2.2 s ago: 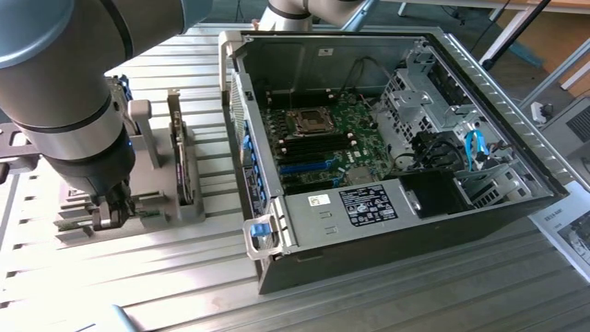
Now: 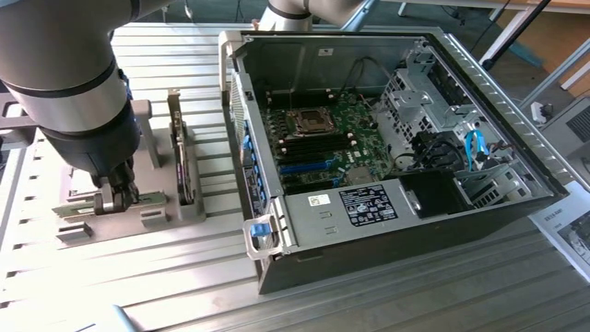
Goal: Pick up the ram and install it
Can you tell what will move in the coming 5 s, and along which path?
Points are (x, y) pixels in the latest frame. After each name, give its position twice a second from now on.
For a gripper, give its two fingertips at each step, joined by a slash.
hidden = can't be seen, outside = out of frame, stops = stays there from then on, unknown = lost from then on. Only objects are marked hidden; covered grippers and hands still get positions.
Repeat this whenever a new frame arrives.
green RAM stick: (110, 205) (109, 200) (108, 196) (107, 191) (106, 185) (105, 179) (104, 174) (103, 170) (103, 165) (102, 160) (102, 153)
black two-finger gripper: (133, 203)/(133, 199) (133, 198)/(133, 195) (133, 194)/(133, 190) (133, 189)/(133, 185) (133, 183)/(133, 179) (132, 177)/(132, 173) (132, 171)/(132, 167) (132, 168)/(132, 164) (132, 162)/(132, 159) (132, 157)/(132, 153) (132, 150)/(132, 147)

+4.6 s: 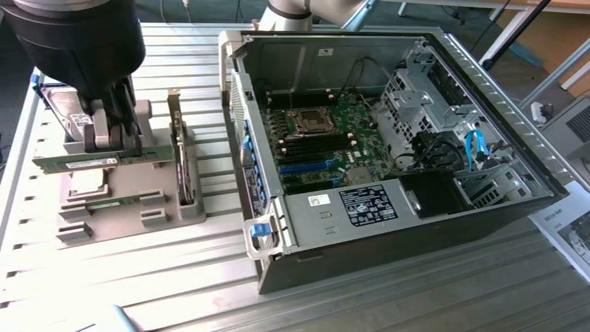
green RAM stick: (102, 159) (102, 152) (102, 146) (101, 140) (101, 134) (101, 128) (100, 123) (100, 115) (102, 115) (107, 115) (116, 115)
black two-finger gripper: (132, 156)/(132, 152) (132, 149)/(132, 145) (132, 143)/(132, 140) (132, 137)/(132, 134) (132, 131)/(132, 127) (132, 126)/(132, 122) (132, 119)/(132, 115) (132, 112)/(132, 108) (135, 111)/(135, 107) (140, 111)/(140, 107) (147, 111)/(147, 107)

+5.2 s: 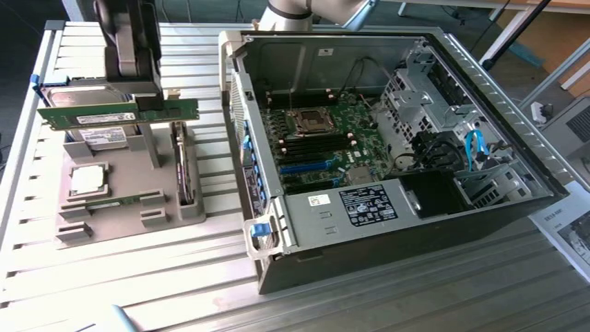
green RAM stick: (119, 114) (126, 114) (134, 114) (143, 114) (153, 113) (163, 113) (177, 113) (187, 112) (195, 112) (208, 111) (222, 111)
black two-finger gripper: (150, 111)/(150, 107) (157, 111)/(157, 107) (165, 111)/(165, 107) (174, 110)/(174, 106) (183, 110)/(183, 106) (194, 110)/(194, 106) (207, 109)/(207, 105) (218, 109)/(218, 105) (226, 109)/(226, 105) (239, 108)/(239, 105) (251, 108)/(251, 104)

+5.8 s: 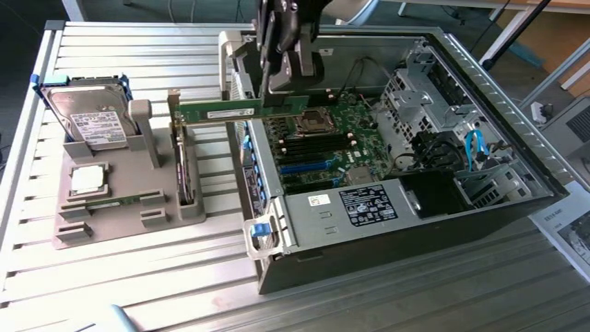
green RAM stick: (242, 110) (251, 109) (259, 109) (269, 109) (281, 108) (295, 107) (307, 107) (315, 106) (324, 106) (332, 105) (340, 105)
black two-finger gripper: (272, 107)/(272, 103) (280, 106)/(280, 102) (288, 106)/(288, 102) (297, 105)/(297, 102) (308, 105)/(308, 101) (321, 104)/(321, 100) (332, 103)/(332, 99) (341, 103)/(341, 99) (349, 102)/(349, 99) (358, 102)/(358, 99) (366, 101)/(366, 98)

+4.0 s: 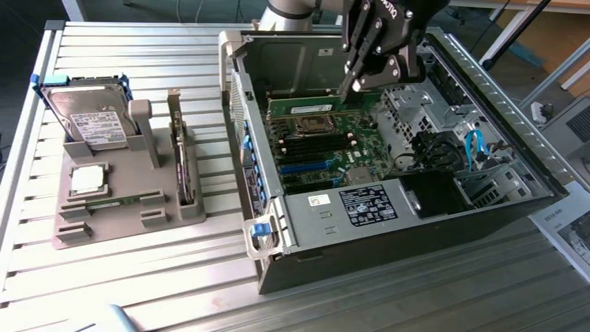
green RAM stick: (324, 106) (332, 105) (340, 105) (348, 104) (357, 104) (365, 103) stops
black two-finger gripper: (349, 102)/(349, 99) (358, 102)/(358, 99) (366, 101)/(366, 98) (374, 101)/(374, 98) (383, 101)/(383, 97) (390, 101)/(390, 97) stops

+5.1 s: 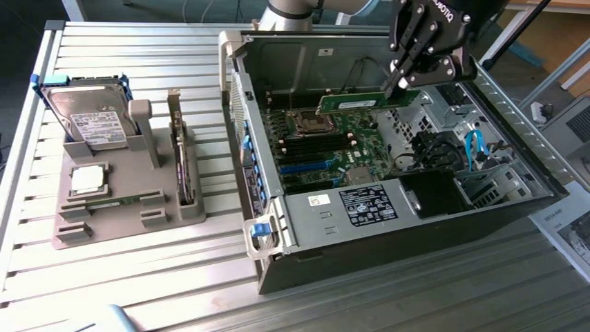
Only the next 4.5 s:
green RAM stick: (369, 101) (366, 98) (364, 94) (362, 89) (359, 84) (358, 79) (356, 75) (354, 72) stops
black two-finger gripper: (393, 99)/(393, 95) (390, 95)/(390, 91) (387, 91)/(387, 88) (385, 86)/(385, 82) (382, 80)/(382, 77) (380, 76)/(380, 72) (378, 71)/(378, 68) (376, 68)/(376, 64) (373, 67)/(373, 63) (372, 66)/(372, 63)

